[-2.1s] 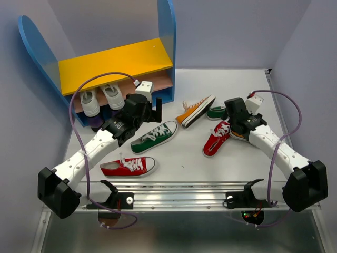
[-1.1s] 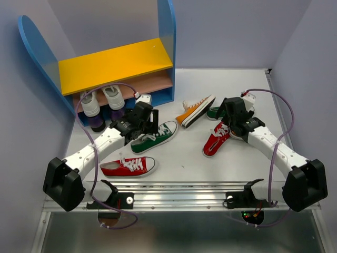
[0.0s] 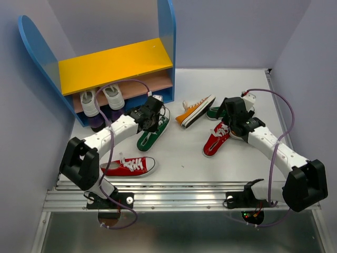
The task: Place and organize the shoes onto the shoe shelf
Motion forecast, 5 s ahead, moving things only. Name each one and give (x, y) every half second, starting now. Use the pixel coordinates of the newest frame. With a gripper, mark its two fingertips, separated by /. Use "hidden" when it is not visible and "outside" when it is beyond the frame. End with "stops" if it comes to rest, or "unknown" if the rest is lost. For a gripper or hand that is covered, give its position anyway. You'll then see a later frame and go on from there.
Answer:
green sneaker: (154, 131) (160, 128) (163, 136) (163, 137) (163, 137) (163, 137) (163, 137) (163, 137) (164, 133) (163, 122) (163, 107)
robot's left gripper: (153, 128)/(153, 128) (160, 130)/(160, 130) (159, 136)/(166, 134) (151, 143)/(160, 142) (149, 148)/(156, 147) (153, 149)/(158, 148) (150, 143)/(158, 142) (152, 148)/(159, 148) (155, 146)/(155, 146) (156, 134)/(156, 134) (158, 119)/(158, 119)

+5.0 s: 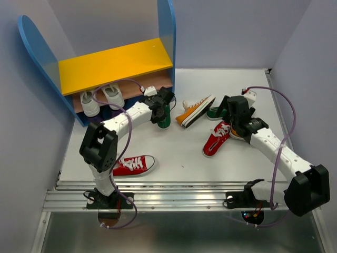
green sneaker: (163, 107) (162, 100) (162, 96) (162, 98) (162, 98) (162, 97) (160, 93) (158, 91) stops
robot's left gripper: (158, 119)/(158, 119) (158, 112)/(158, 112) (158, 108)/(158, 108) (159, 109)/(159, 109) (158, 108)/(162, 105) (156, 112)/(168, 106) (157, 114)/(169, 109) (159, 113)/(170, 108) (158, 116)/(171, 111) (164, 114)/(169, 112) (163, 111)/(164, 111)

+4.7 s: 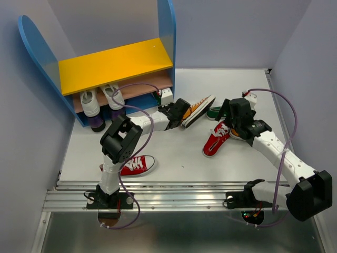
green sneaker: (230, 112) (230, 112) (230, 112) (230, 112) (230, 112) (230, 112) (225, 113) (203, 117) (180, 121) (166, 137) (168, 141)
robot's left gripper: (166, 113)/(166, 113) (161, 107)/(161, 107) (158, 102)/(159, 102) (159, 101)/(160, 101) (158, 105)/(165, 103) (159, 106)/(166, 104) (161, 113)/(169, 111) (159, 111)/(167, 109) (151, 100)/(160, 97) (144, 104)/(152, 100) (149, 119)/(158, 115)
robot's right gripper: (219, 115)/(236, 122) (219, 115)/(236, 122) (219, 115)/(236, 122) (219, 115)/(236, 122) (218, 114)/(234, 123) (221, 108)/(234, 117) (222, 110)/(226, 113) (225, 106)/(225, 106) (191, 114)/(192, 114) (170, 141)/(172, 140) (182, 121)/(196, 118)

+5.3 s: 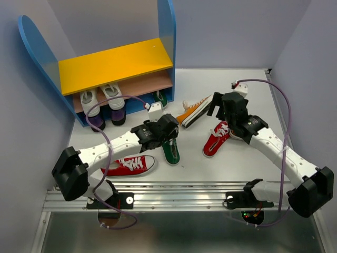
green sneaker: (168, 141) (168, 141) (161, 135) (151, 123) (146, 111) (146, 109) (146, 109) (146, 109) (145, 109) (144, 106) (142, 101)
robot's left gripper: (159, 134)/(172, 130) (164, 141)/(175, 140) (159, 135)/(159, 135) (148, 121)/(148, 120) (148, 109)/(148, 109) (145, 108)/(148, 107) (140, 108)/(151, 104) (147, 120)/(157, 117) (151, 123)/(153, 122) (147, 120)/(147, 120) (147, 109)/(147, 109)

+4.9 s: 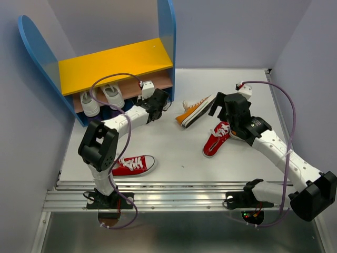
green sneaker: (143, 102) (141, 97) stops
red sneaker: (219, 137) (219, 137) (219, 137) (219, 137) (219, 137) (219, 137) (219, 137) (219, 137) (209, 138) (192, 139) (189, 140)
robot's left gripper: (147, 110)/(147, 110) (148, 105)/(148, 105) (147, 104)/(147, 104) (146, 104)/(146, 104) (144, 104)/(144, 104) (143, 104)/(145, 104) (140, 107)/(148, 106) (162, 114)/(171, 114) (162, 115)/(171, 115) (154, 112)/(163, 111) (160, 122)/(172, 122)
robot's right gripper: (212, 107)/(230, 112) (213, 106)/(231, 112) (213, 106)/(231, 112) (213, 107)/(232, 113) (214, 106)/(232, 112) (214, 106)/(232, 112) (214, 107)/(232, 113) (212, 133)/(229, 140) (211, 147)/(211, 148) (188, 150)/(188, 150) (197, 125)/(214, 130)

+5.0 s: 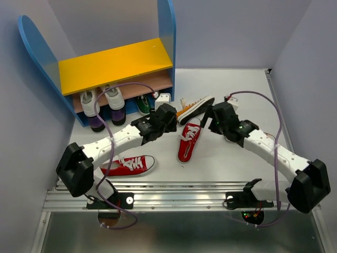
red sneaker: (189, 140) (189, 140) (188, 140) (185, 134) (173, 114) (154, 104) (138, 92) (133, 80) (131, 75) (131, 75) hidden
robot's left gripper: (161, 123)/(173, 124) (179, 151)/(191, 156) (183, 155)/(183, 155) (178, 150)/(178, 150) (174, 133)/(174, 133) (159, 123)/(159, 123) (149, 111)/(149, 111) (143, 96)/(143, 96) (142, 93)/(142, 93) (141, 94)/(141, 94) (134, 90)/(146, 89)
robot's right gripper: (201, 122)/(218, 128) (213, 117)/(228, 127) (213, 118)/(228, 128) (213, 118)/(228, 128) (221, 114)/(236, 125) (222, 115)/(237, 126) (220, 116)/(235, 127) stops

